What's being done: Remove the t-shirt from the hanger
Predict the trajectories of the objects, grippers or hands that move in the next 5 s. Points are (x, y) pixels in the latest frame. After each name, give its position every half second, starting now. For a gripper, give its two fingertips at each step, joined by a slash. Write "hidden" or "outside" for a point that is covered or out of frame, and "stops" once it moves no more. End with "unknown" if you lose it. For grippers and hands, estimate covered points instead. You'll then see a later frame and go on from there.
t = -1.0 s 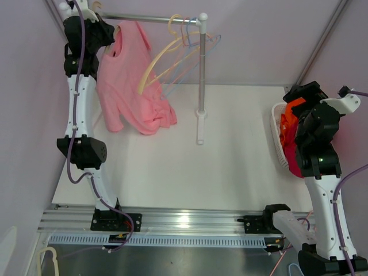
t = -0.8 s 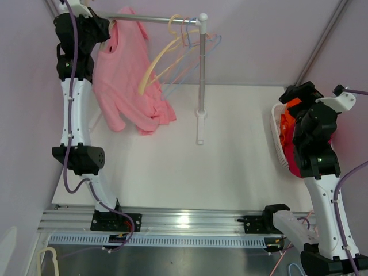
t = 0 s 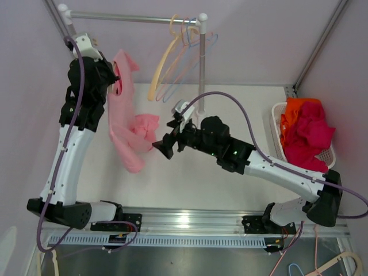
pink t-shirt: (129, 115) (125, 127) (126, 135) (135, 141) (148, 153) (178, 163) (219, 142) (262, 105) (290, 117) (300, 126) (300, 126)
beige plastic hanger: (113, 84) (109, 102) (111, 111) (108, 142) (105, 179) (115, 202) (131, 199) (135, 192) (138, 182) (139, 162) (133, 129)
robot's left gripper: (108, 63)/(108, 63) (103, 82)/(103, 82) (108, 88)/(108, 88) (117, 93)/(117, 93) (96, 156)/(96, 156) (127, 178)/(127, 178) (135, 182)/(135, 182) (143, 172)/(143, 172) (145, 165)/(145, 165) (153, 138)/(153, 138) (141, 91)/(141, 91)
robot's right gripper: (153, 143)/(167, 124) (121, 177)/(128, 153) (111, 184)/(111, 184) (136, 220)/(136, 220) (176, 155)/(176, 155) (226, 138)/(226, 138) (248, 128)/(248, 128) (334, 33)/(334, 33) outside (305, 145)/(306, 145) (316, 122)/(321, 134)

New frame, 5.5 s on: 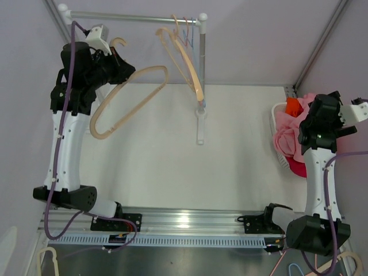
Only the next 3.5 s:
beige plastic hanger: (127, 94) (124, 67) (135, 56) (143, 55) (152, 58) (152, 57) (149, 56) (148, 55)
robot's left gripper: (133, 68)/(133, 68) (121, 42)/(121, 42) (137, 34)/(137, 34) (143, 29)/(143, 29) (147, 37)/(155, 37) (122, 55)/(144, 53) (116, 89)/(139, 86) (127, 147)/(145, 152)
robot's right gripper: (326, 105)/(337, 127) (320, 106)/(333, 128) (316, 103)/(331, 125) (312, 103)/(328, 124) (302, 104)/(318, 123) (298, 107)/(315, 125) (285, 111)/(303, 127) (264, 123)/(284, 134)

